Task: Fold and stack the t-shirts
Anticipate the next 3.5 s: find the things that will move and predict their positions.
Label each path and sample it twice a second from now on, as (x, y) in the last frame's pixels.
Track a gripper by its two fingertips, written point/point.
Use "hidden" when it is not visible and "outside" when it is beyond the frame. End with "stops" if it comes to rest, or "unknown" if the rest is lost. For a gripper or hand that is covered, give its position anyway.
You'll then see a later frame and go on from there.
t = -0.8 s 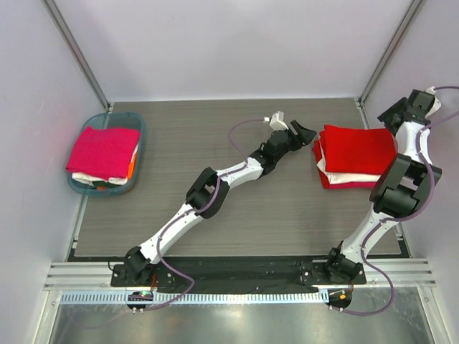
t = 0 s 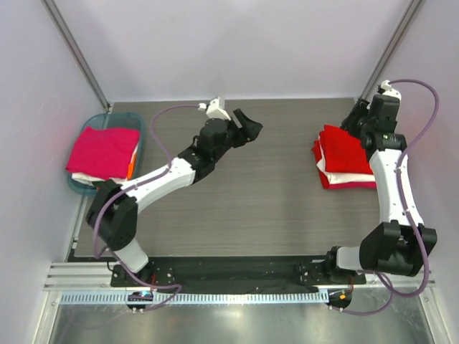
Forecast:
robot's left gripper: (246, 130)/(260, 124) (210, 170)/(225, 164) (202, 181)/(217, 176) (198, 182)/(214, 177) (195, 184)/(210, 178) (186, 187)/(202, 181) (169, 197)/(190, 192) (165, 201)/(188, 197)
robot's right gripper: (345, 122)/(356, 128) (345, 145)/(345, 145) (349, 176)/(349, 176) (355, 174)/(355, 174) (337, 169)/(337, 169) (341, 169)/(341, 169) (306, 177)/(310, 178) (287, 190)/(309, 194)

